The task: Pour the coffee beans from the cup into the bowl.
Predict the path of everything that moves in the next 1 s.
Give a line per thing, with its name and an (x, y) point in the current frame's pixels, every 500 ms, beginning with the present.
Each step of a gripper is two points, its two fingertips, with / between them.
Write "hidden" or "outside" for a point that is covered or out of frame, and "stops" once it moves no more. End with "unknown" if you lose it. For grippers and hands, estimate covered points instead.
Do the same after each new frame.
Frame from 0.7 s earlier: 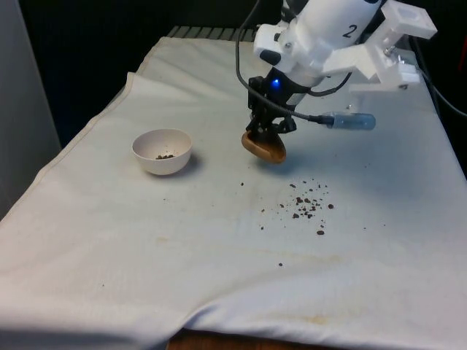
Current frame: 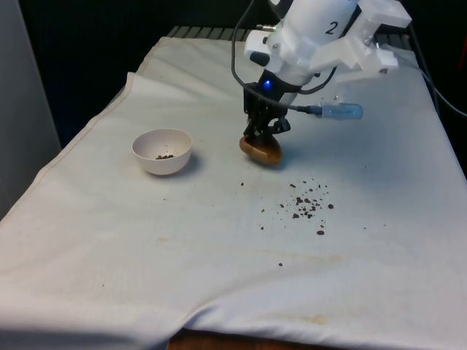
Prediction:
black robot gripper: (251, 141)/(256, 145) (241, 123)/(260, 149) (239, 108)/(263, 141)

